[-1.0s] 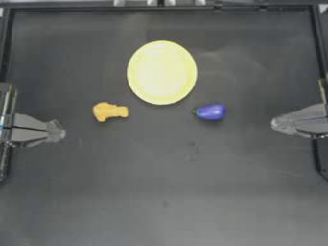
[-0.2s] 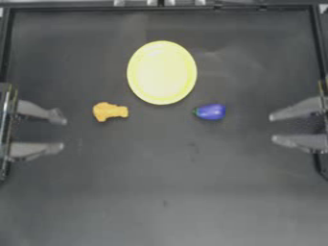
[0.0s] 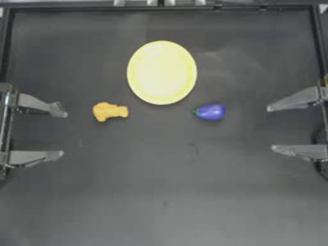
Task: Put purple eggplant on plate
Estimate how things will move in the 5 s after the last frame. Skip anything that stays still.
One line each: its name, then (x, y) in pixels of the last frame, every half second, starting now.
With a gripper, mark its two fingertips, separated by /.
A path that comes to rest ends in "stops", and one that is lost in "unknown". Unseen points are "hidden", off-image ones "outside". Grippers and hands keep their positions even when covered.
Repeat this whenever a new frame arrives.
purple toy eggplant: (210, 112) (210, 112) (210, 112) (210, 112) (210, 112) (210, 112) (210, 112) (208, 109) (200, 99) (172, 76) (161, 73)
left gripper: (67, 115)/(63, 153) (69, 111)/(66, 151) (72, 109)/(69, 149) (74, 110)/(72, 148) (75, 109)/(74, 147) (76, 109)/(74, 147) (77, 110)/(76, 148) (80, 111)/(79, 148) (80, 110)/(80, 147) (81, 110)/(81, 146) (82, 108)/(82, 144)
right gripper: (268, 108)/(272, 147) (262, 77)/(259, 113) (233, 74)/(229, 106) (216, 85)/(213, 114) (210, 91)/(208, 119) (208, 96)/(207, 122) (208, 100)/(207, 123) (207, 101)/(206, 118) (198, 91)/(198, 107) (171, 68)/(171, 83) (161, 66)/(161, 81)

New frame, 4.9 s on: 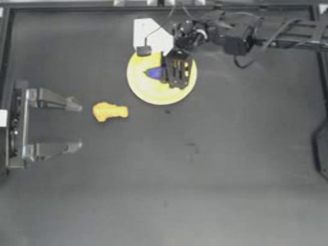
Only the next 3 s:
purple toy eggplant: (160, 73) (161, 72) (161, 72) (165, 69) (165, 70) (167, 70) (162, 71)
right gripper: (160, 66)/(161, 81) (161, 65)/(162, 80) (160, 59)/(161, 82) (158, 52)/(160, 76) (169, 54)/(169, 80) (184, 72)/(183, 102) (199, 75)/(197, 106)

